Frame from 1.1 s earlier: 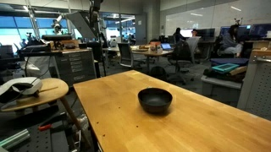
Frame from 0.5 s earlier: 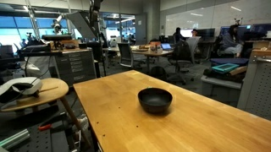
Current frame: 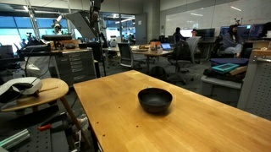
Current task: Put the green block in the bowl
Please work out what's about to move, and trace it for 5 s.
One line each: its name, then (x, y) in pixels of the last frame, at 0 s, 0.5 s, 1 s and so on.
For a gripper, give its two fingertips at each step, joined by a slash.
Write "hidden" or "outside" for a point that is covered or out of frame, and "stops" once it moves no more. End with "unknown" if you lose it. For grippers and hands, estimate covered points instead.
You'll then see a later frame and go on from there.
gripper: (95, 22)/(93, 27) (104, 29)/(101, 32) (116, 41)/(111, 42) (126, 50)/(117, 51) (134, 56)/(124, 56) (140, 63)/(129, 62) (142, 69)/(132, 68) (146, 77)/(135, 75) (148, 80)/(137, 79) (150, 85)/(139, 84) (153, 88)/(142, 87)

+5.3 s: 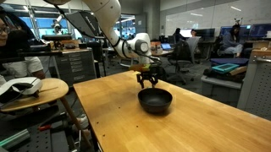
green block: (149, 90) (149, 89) (151, 88) (156, 82) (161, 80) (161, 82) (156, 88) (150, 94) (150, 101) (151, 105) (151, 105)
gripper: (154, 89)/(143, 88) (152, 91)/(146, 91) (154, 88)/(149, 88) (160, 82)/(154, 81) (166, 82)/(160, 82) (167, 83)/(161, 82) (160, 90)/(155, 89) (155, 97)/(149, 96) (155, 97)/(147, 94) (158, 96)/(149, 91) (159, 88)/(152, 82)

